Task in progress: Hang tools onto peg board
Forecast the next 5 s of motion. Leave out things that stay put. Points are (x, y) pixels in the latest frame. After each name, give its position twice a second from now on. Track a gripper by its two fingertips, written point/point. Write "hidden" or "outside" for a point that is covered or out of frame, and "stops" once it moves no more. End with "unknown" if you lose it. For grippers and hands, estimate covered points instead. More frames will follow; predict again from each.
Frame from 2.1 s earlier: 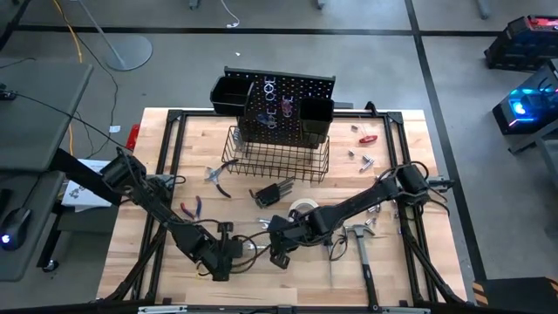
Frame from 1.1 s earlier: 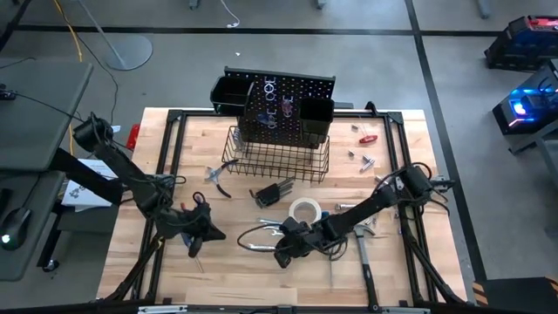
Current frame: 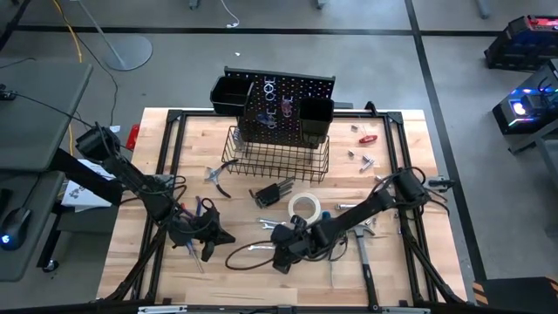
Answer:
large silver wrench: (263, 248) (263, 247) (260, 255) (261, 254) (260, 252) (253, 248) (250, 247) (247, 246) (245, 247) (243, 249) (241, 250)
robot's left gripper: (234, 241)/(234, 241) (234, 240)/(234, 240) (233, 238)/(233, 238) (233, 246)/(233, 246) (240, 253)/(240, 255) (234, 254)/(234, 259) (239, 247)/(238, 253) (232, 243)/(231, 249) (225, 254)/(224, 260) (223, 261)/(223, 261) (229, 271)/(229, 271)
robot's right gripper: (276, 244)/(276, 244) (277, 246)/(277, 246) (279, 248)/(279, 248) (282, 245)/(282, 245) (281, 247)/(281, 246) (276, 249)/(279, 248) (272, 252)/(276, 253) (268, 248)/(271, 247) (260, 244)/(260, 244) (264, 251)/(264, 251) (263, 260)/(263, 260)

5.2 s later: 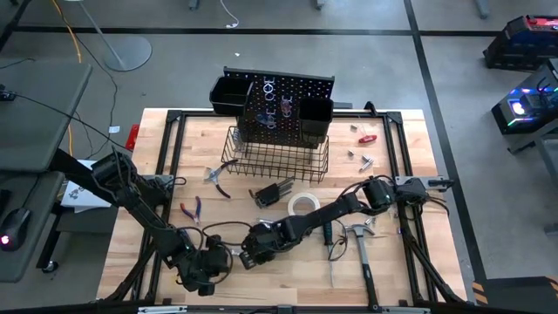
large silver wrench: (241, 251) (240, 264) (239, 277) (238, 289) (235, 292) (237, 300) (238, 304) stops
robot's left gripper: (229, 270)/(229, 270) (233, 260)/(232, 262) (226, 272)/(222, 282) (217, 298)/(211, 308) (217, 299)/(211, 310) (217, 300)/(212, 311) (224, 312)/outside outside outside (225, 302)/outside (225, 303)/(226, 308)
robot's right gripper: (262, 263)/(262, 263) (261, 267)/(261, 267) (259, 278)/(259, 278) (254, 279)/(254, 279) (249, 283)/(249, 283) (249, 292)/(249, 292) stops

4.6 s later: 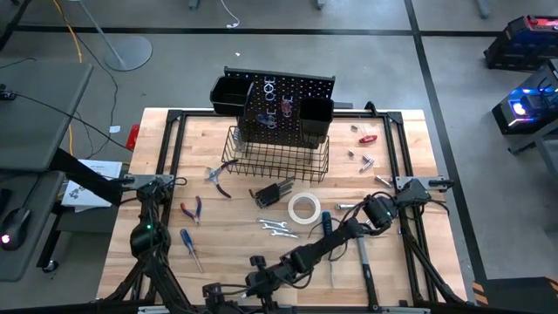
large silver wrench: (238, 305) (237, 308) hidden hidden hidden (242, 213) (220, 170) (224, 166) (228, 162) stops
robot's left gripper: (225, 301)/(227, 312) (226, 307)/(226, 308) (224, 312)/(224, 312) (224, 306)/(224, 307) (224, 281)/(224, 281) (235, 219)/(235, 219) (218, 179)/(218, 179) (223, 172)/(223, 172) (224, 160)/(224, 160) (226, 161)/(226, 161) (222, 157)/(222, 157)
robot's right gripper: (248, 294)/(248, 294) (249, 298)/(249, 298) (249, 302)/(249, 302) (245, 292)/(245, 292) (256, 248)/(256, 248) (283, 224)/(283, 224) (293, 197)/(293, 197) (288, 178)/(288, 178) stops

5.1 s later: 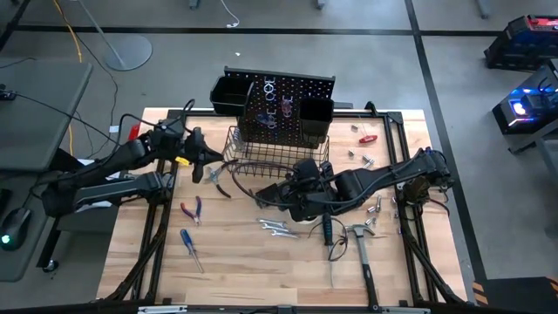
large silver wrench: (230, 158) (231, 157) (233, 146) (237, 137) (243, 130) hidden hidden hidden hidden hidden hidden
robot's left gripper: (223, 158)/(223, 158) (224, 157)/(224, 157) (225, 147)/(225, 148) (227, 136)/(228, 136) (223, 129)/(227, 135) (213, 146)/(217, 154) (231, 175)/(231, 185) (253, 223)/(251, 229) (261, 220)/(260, 222) (261, 213)/(259, 223) (257, 222)/(256, 225)
robot's right gripper: (287, 175)/(287, 175) (287, 174)/(287, 174) (287, 174)/(287, 174) (287, 175)/(287, 175) (287, 175)/(287, 175) (292, 188)/(293, 188) (296, 192)/(296, 192) (296, 175)/(296, 175) (309, 201)/(310, 201) (311, 210)/(311, 210) (309, 214)/(309, 214)

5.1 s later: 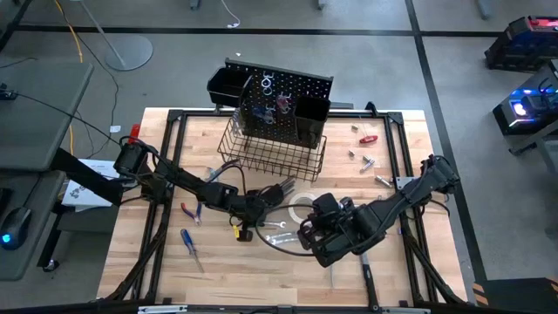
small silver wrench: (272, 223) (256, 218) (250, 228) (249, 229) (249, 229) (250, 228) (251, 224) (253, 220) (254, 218) (255, 216) hidden
robot's left gripper: (257, 223)/(257, 224) (252, 213)/(252, 214) (245, 219)/(245, 219) (237, 218)/(236, 221) (237, 220)/(237, 221) (238, 221)/(238, 221) (236, 221)/(236, 221) (237, 219)/(237, 219) (240, 216)/(240, 216) (242, 215)/(242, 215) (250, 209)/(250, 209)
robot's right gripper: (309, 215)/(309, 215) (307, 214)/(307, 214) (290, 206)/(290, 206) (285, 210)/(285, 210) (285, 210)/(285, 210) (286, 210)/(286, 210) (287, 209)/(287, 209) (258, 227)/(260, 225) (258, 225)/(260, 214) (264, 220)/(264, 215) (270, 223)/(270, 223)

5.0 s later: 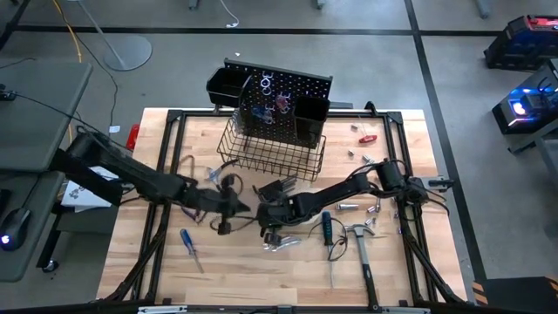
robot's left gripper: (250, 209)/(250, 209) (230, 186)/(230, 186) (187, 136)/(187, 136) (179, 128)/(179, 128) (179, 126)/(179, 126) (180, 125)/(180, 125) (182, 127)/(182, 127) (208, 155)/(208, 155) (239, 206)/(239, 206) (261, 247)/(261, 247) (268, 252)/(268, 253)
robot's right gripper: (270, 223)/(270, 223) (263, 211)/(263, 211) (238, 164)/(238, 164) (240, 150)/(240, 150) (240, 149)/(240, 149) (245, 137)/(245, 137) (249, 139)/(256, 131) (263, 166)/(270, 154) (274, 214)/(280, 200) (302, 264)/(307, 251) (303, 266)/(309, 255)

